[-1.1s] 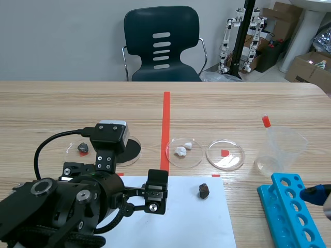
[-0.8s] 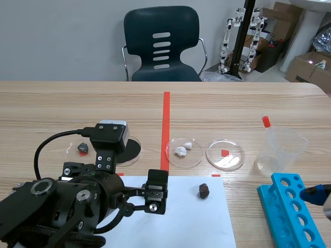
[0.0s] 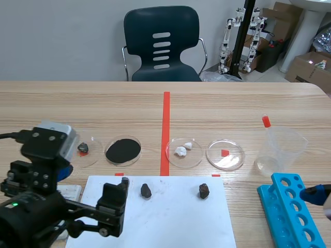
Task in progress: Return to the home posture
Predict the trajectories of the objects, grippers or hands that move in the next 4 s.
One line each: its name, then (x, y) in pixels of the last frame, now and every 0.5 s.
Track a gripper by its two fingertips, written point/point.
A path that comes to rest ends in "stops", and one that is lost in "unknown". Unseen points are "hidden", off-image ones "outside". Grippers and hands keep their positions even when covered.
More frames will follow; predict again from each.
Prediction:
robot's left gripper: (77, 172)/(126, 183) (20, 166)/(77, 186) (2, 162)/(63, 184) (2, 162)/(64, 184) (2, 162)/(64, 184) (2, 162)/(64, 184) (2, 166)/(63, 188) stops

